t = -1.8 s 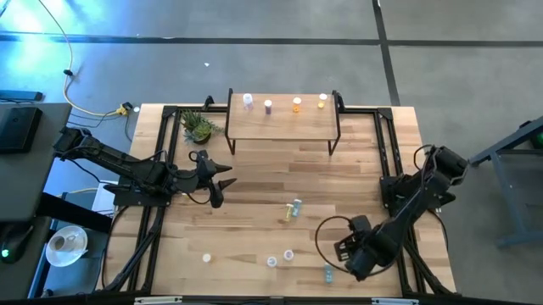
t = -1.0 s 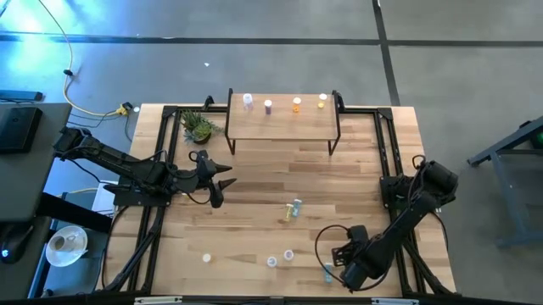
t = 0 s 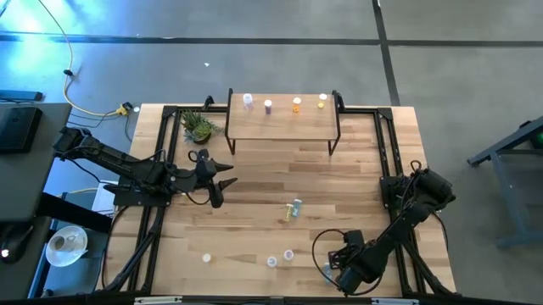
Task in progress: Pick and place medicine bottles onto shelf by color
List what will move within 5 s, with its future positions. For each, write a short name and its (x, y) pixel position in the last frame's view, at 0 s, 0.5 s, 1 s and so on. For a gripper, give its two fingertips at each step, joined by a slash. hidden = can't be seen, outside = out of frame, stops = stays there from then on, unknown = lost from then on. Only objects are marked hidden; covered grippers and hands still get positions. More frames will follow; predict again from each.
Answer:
yellow bottle with white cap: hidden hidden hidden (302, 207) (281, 181) (260, 156) (254, 137) (254, 130) stops
robot's left gripper: (234, 168)/(237, 178) (234, 168)/(237, 178) (239, 173)/(241, 184) (245, 172)/(244, 184) (244, 161)/(243, 174) (240, 141)/(240, 154) (254, 129)/(255, 143) (259, 122)/(260, 136) (259, 124)/(259, 131) (260, 125)/(260, 131) (262, 127)/(262, 133)
robot's right gripper: (346, 257)/(356, 256) (346, 256)/(351, 255) (321, 242)/(326, 240) (303, 215)/(307, 211) (287, 184)/(290, 179) (265, 161)/(266, 155) (262, 143)/(263, 137) (259, 137)/(260, 130) (259, 137)/(260, 131) (261, 139)/(262, 132) (275, 142)/(277, 128)

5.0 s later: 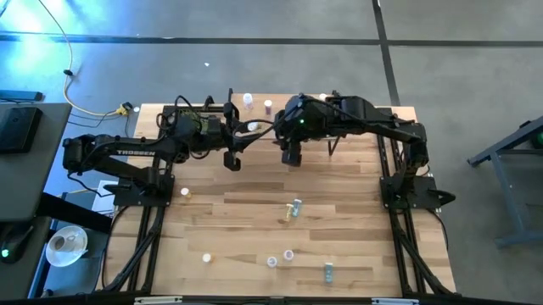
yellow bottle with white cap: (256, 128) (261, 140) (266, 151) (269, 155) (269, 153) (269, 152) hidden hidden hidden (318, 131) (320, 120)
robot's left gripper: (262, 127)/(262, 133) (266, 143)/(266, 148) (269, 154)/(269, 159) (270, 153)/(271, 158) (270, 150)/(271, 155) (270, 150)/(271, 155) (270, 146)/(271, 156) (269, 140)/(271, 151) stops
robot's right gripper: (275, 142)/(277, 128) (286, 143)/(287, 129) (275, 155)/(274, 142) (271, 160)/(269, 147) (268, 158)/(267, 149) (268, 156)/(267, 150) (276, 148)/(275, 142) (294, 137)/(294, 131) (303, 133)/(303, 127) (313, 139)/(314, 133) (318, 119)/(320, 114)

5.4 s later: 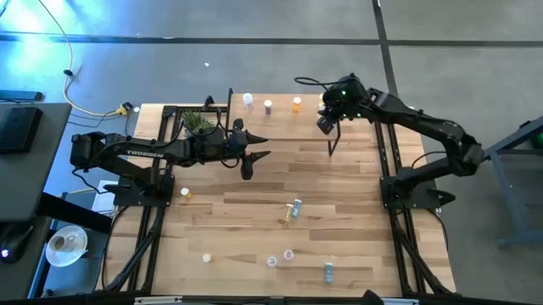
robot's left gripper: (268, 140)/(270, 151) (268, 140)/(270, 151) (268, 140)/(270, 151) (268, 140)/(270, 151) (266, 142)/(268, 152) (253, 157)/(256, 166) (235, 175)/(238, 184) (218, 197)/(222, 205) (205, 209)/(211, 216) (194, 226)/(198, 235) (194, 238)/(195, 249)
robot's right gripper: (318, 113)/(322, 109) (319, 117)/(323, 114) (319, 118)/(323, 114) (320, 118)/(326, 112) (323, 113)/(329, 107) (317, 136)/(322, 128) (314, 147)/(319, 138) stops

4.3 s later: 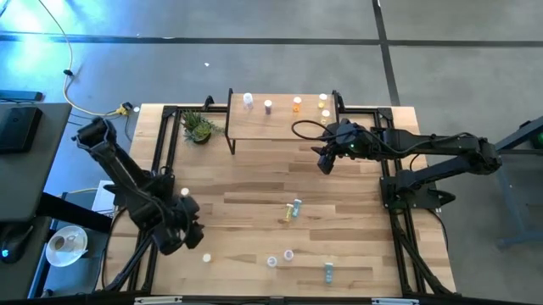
orange bottle with white cap: (208, 258) (208, 258) (208, 258) (208, 258) (208, 258) (208, 257) (216, 247) (233, 228) (245, 208) (250, 192) (256, 176)
robot's left gripper: (199, 218)/(204, 226) (191, 234)/(192, 245) (200, 248)/(200, 259) (206, 253)/(206, 264) (212, 253)/(213, 263) (213, 254)/(214, 261) (218, 250)/(218, 256) (237, 227)/(237, 233) (257, 201)/(257, 207) (270, 176)/(270, 182) (267, 167)/(268, 172)
robot's right gripper: (312, 147)/(317, 139) (310, 147)/(316, 138) (309, 145)/(314, 137) (309, 145)/(314, 137) (309, 146)/(314, 137) (308, 147)/(313, 139) (305, 150)/(309, 141) (302, 157)/(305, 148) (300, 157)/(302, 147) (289, 160)/(290, 149) (271, 165)/(271, 154)

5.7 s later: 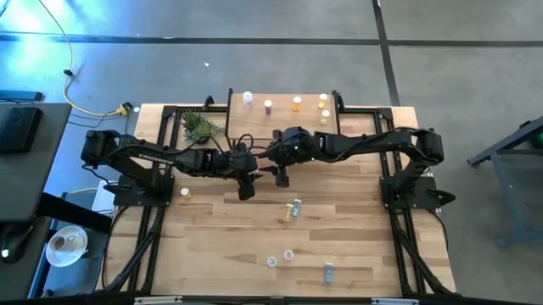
orange bottle with white cap: (256, 170) (258, 169) (258, 169) (259, 169) (262, 166) (281, 146) (306, 127) (305, 121) (301, 119) stops
robot's right gripper: (259, 170)/(259, 159) (258, 174)/(257, 164) (258, 172)/(258, 166) (259, 172)/(258, 167) (261, 168)/(261, 162) (276, 144)/(277, 138) (300, 122)/(302, 116) (303, 122)/(306, 117) (297, 115)/(301, 111) (294, 118)/(298, 114) (295, 119)/(298, 115)

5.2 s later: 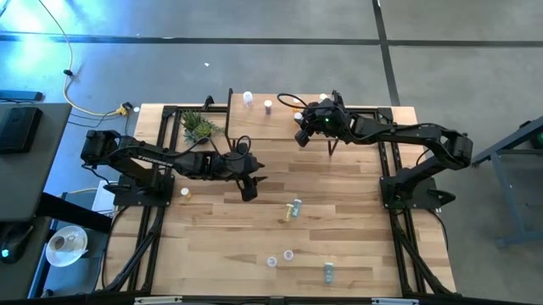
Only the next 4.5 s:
robot's left gripper: (264, 167)/(267, 177) (264, 167)/(267, 177) (264, 167)/(267, 177) (264, 168)/(267, 177) (262, 178)/(264, 188) (263, 178)/(264, 188) (260, 175)/(262, 185) (252, 173)/(254, 182) stops
robot's right gripper: (295, 119)/(299, 115) (296, 119)/(300, 114) (296, 117)/(301, 111) (298, 116)/(304, 110) (295, 141)/(299, 133) (300, 174)/(304, 167) (301, 190)/(307, 186) (295, 206)/(302, 204) stops

